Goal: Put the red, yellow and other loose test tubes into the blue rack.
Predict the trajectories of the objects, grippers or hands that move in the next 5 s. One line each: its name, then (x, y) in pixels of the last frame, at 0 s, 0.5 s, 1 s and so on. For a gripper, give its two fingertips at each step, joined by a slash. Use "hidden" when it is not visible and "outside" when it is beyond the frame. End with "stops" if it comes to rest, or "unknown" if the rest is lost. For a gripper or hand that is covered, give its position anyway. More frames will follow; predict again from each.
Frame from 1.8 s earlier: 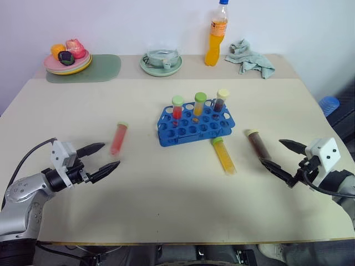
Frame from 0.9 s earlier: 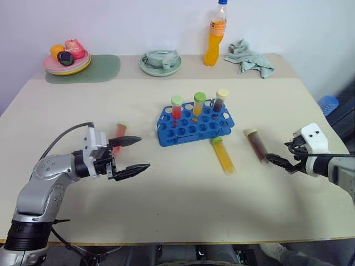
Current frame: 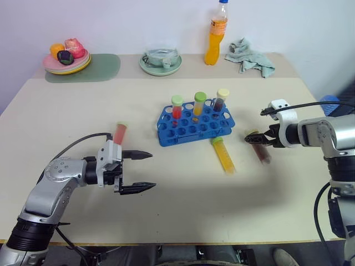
dark brown test tube: (258, 146) (259, 146) (250, 145) (232, 124) (227, 104) (227, 106) (224, 107) (228, 110) (223, 115) (225, 116) (228, 117)
left gripper: (153, 156)/(156, 184) (152, 157)/(156, 185) (150, 158)/(155, 186) (148, 155)/(153, 182) (147, 150)/(153, 176) (146, 151)/(153, 177) (144, 150)/(152, 176) (143, 150)/(151, 176) (146, 149)/(155, 175) (149, 150)/(157, 176) (152, 151)/(159, 177)
right gripper: (245, 139)/(257, 136) (248, 142)/(255, 140) (240, 143)/(247, 138) (224, 119)/(235, 115) (220, 97)/(234, 94) (220, 99)/(234, 97) (218, 101)/(231, 100) (214, 105)/(236, 106) (220, 106)/(243, 94) (216, 123)/(236, 112) (212, 139)/(229, 129)

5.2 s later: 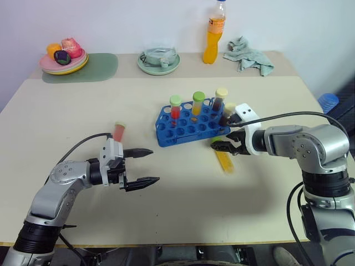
dark brown test tube: (229, 117) (229, 117) (229, 117) (229, 117) (229, 117) (225, 117) (221, 116) (221, 116) (221, 116) (221, 116) (226, 117)
yellow test tube: (224, 156) (224, 156) (222, 155) (216, 139) (202, 103) (204, 108) (201, 110) (199, 111) (198, 116) (199, 122) (203, 122)
left gripper: (154, 152)/(160, 178) (154, 153)/(161, 179) (154, 152)/(161, 178) (152, 152)/(160, 178) (150, 152)/(158, 177) (148, 150)/(156, 175) (146, 147)/(155, 172) (146, 149)/(155, 174) (146, 148)/(155, 172) (146, 147)/(156, 171) (139, 141)/(146, 156)
right gripper: (210, 146)/(226, 136) (211, 154)/(226, 145) (215, 155)/(223, 149) (209, 139)/(218, 133) (195, 101)/(207, 96) (197, 106)/(210, 105) (194, 109)/(206, 107) (192, 110)/(204, 108) (188, 114)/(204, 105) (185, 117)/(206, 102) (197, 132)/(214, 111)

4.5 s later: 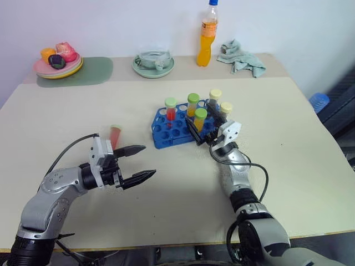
dark brown test tube: (221, 116) (226, 117) (229, 117) stops
yellow test tube: (199, 122) (203, 122) (206, 121) stops
red test tube: (119, 139) (119, 139) (119, 139) (120, 138) (121, 138) (119, 139) (134, 131) (171, 109) (182, 109) (186, 114) (191, 115)
left gripper: (146, 147)/(156, 171) (139, 141)/(146, 156) (131, 131)/(135, 137) (131, 127)/(135, 127) (127, 131)/(130, 133) (124, 135)/(126, 136) (138, 127)/(142, 128) (170, 102)/(179, 108) (181, 101)/(189, 107) (186, 107)/(193, 114) (191, 108)/(198, 116)
right gripper: (185, 117)/(206, 102) (197, 132)/(214, 111) (208, 143)/(221, 115) (215, 148)/(225, 116) (214, 148)/(225, 117) (214, 147)/(226, 117) (218, 152)/(231, 125) (225, 161)/(242, 140) (226, 160)/(246, 139) (227, 160)/(249, 141) (230, 164)/(251, 145)

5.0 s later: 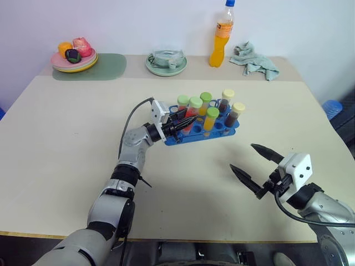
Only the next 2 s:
red test tube: (191, 115) (191, 115) (192, 116) (186, 124) (186, 124)
left gripper: (191, 108)/(198, 116) (190, 109)/(197, 117) (192, 109)/(200, 116) (188, 108)/(200, 125) (161, 119)/(176, 137)

